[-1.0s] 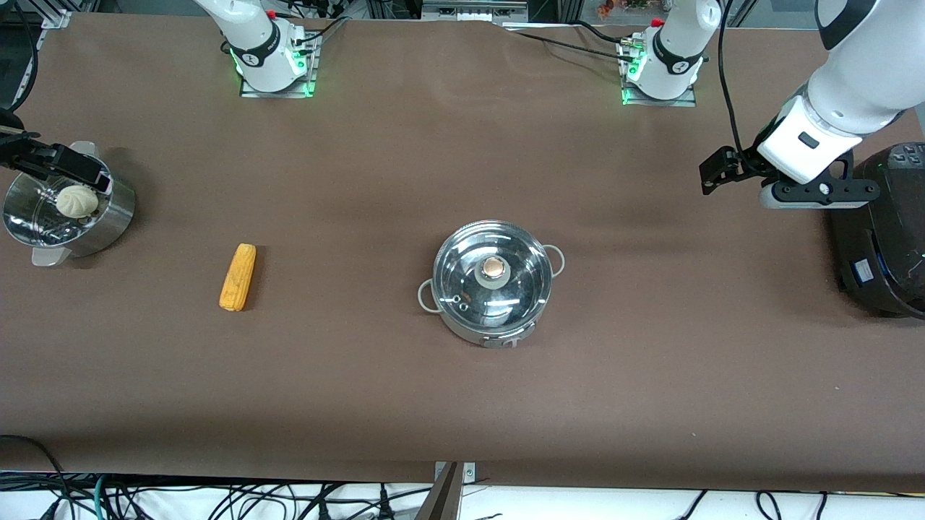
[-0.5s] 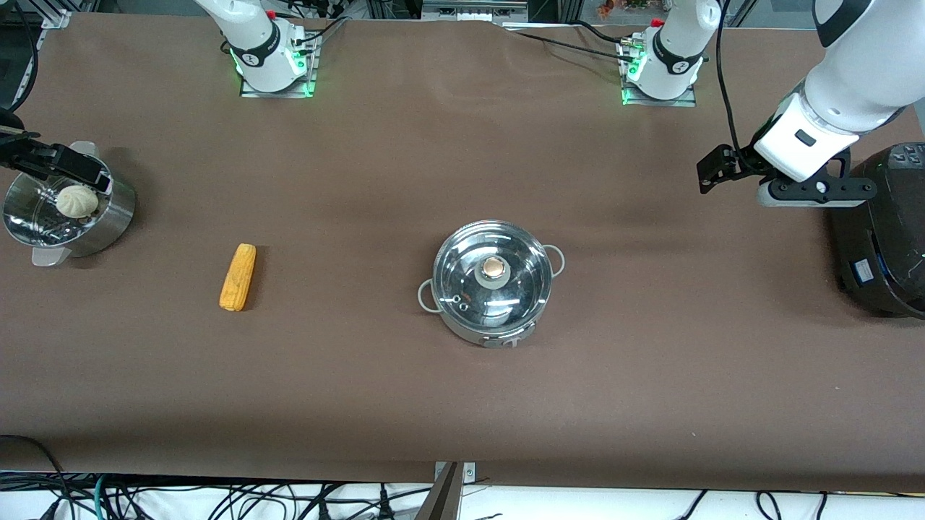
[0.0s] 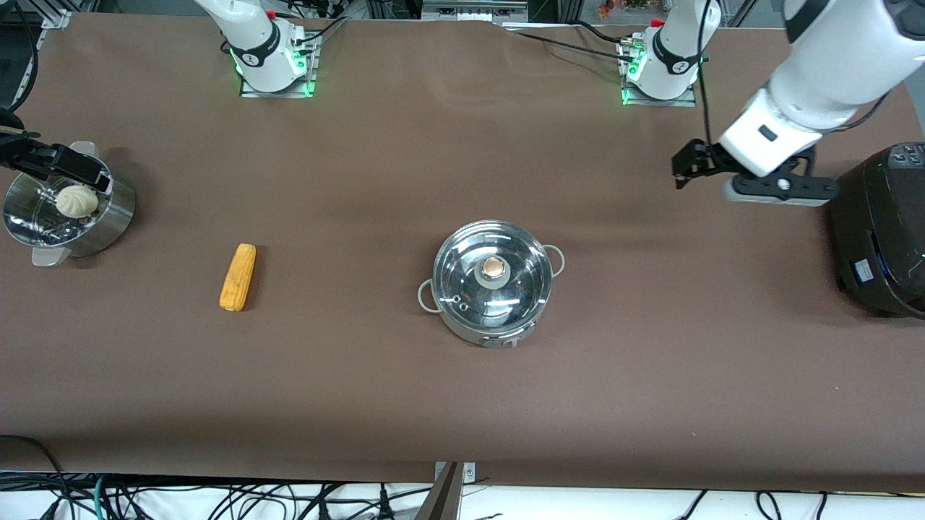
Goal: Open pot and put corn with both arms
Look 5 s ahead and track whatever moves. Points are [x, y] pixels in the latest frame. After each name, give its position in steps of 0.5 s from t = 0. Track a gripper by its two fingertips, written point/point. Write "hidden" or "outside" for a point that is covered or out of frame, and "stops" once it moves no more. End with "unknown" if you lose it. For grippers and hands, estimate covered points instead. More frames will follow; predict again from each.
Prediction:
yellow corn cob: [238, 276] [238, 276] [238, 276] [238, 276] [238, 276] [238, 276] [238, 276] [237, 277] [229, 260] [339, 245] [462, 246]
glass pot lid with knob: [493, 273] [493, 273] [493, 273] [493, 273] [493, 273] [493, 272] [500, 267] [585, 256] [668, 265] [658, 264] [649, 269]
robot's left gripper: [681, 184]/[736, 187] [572, 222]/[622, 236] [476, 258]/[522, 266] [467, 260]/[510, 270] [469, 269]/[503, 277] [479, 273]/[501, 278] [483, 259]/[506, 264] [570, 252]/[594, 260] [666, 266]/[686, 277] [651, 260]/[669, 271] [655, 242]/[693, 261]
robot's right gripper: [49, 175]/[104, 186] [49, 178]/[103, 189] [87, 215]/[137, 224] [177, 296]/[217, 302] [215, 305]/[251, 310] [218, 288]/[254, 292] [222, 278]/[256, 280] [228, 280]/[245, 281] [220, 263]/[235, 264] [341, 245]/[356, 246] [458, 246]/[472, 247]

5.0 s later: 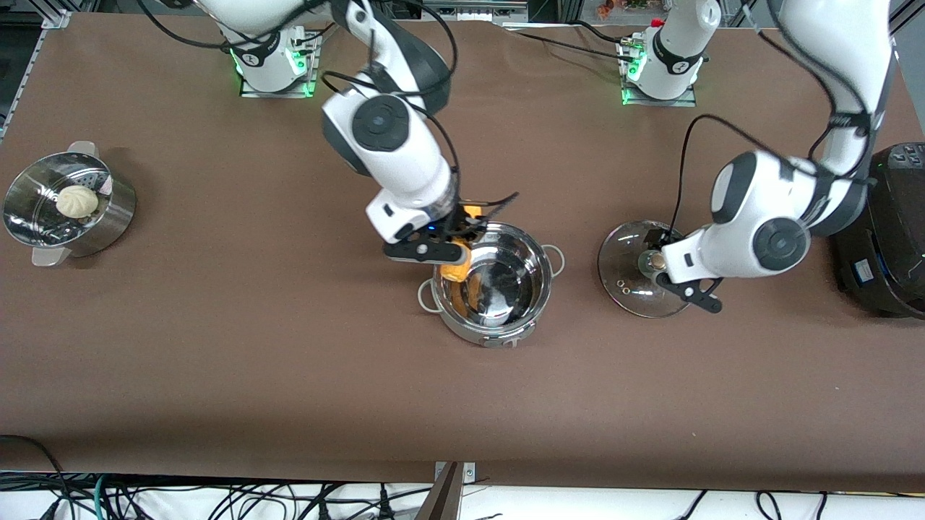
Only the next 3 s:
yellow corn cob: [461, 244] [472, 267] [483, 266] [484, 286] [474, 280] stops
robot's left gripper: [653, 245]/[690, 264] [698, 193]/[751, 209] [743, 191]/[803, 203] [732, 181]/[790, 182] [737, 188]/[795, 189] stops
robot's right gripper: [454, 244]/[469, 245] [464, 266]/[478, 267] [476, 262]/[489, 263] [446, 270]/[486, 273] [235, 276]/[287, 280] [90, 231]/[143, 242] [30, 189]/[88, 192]

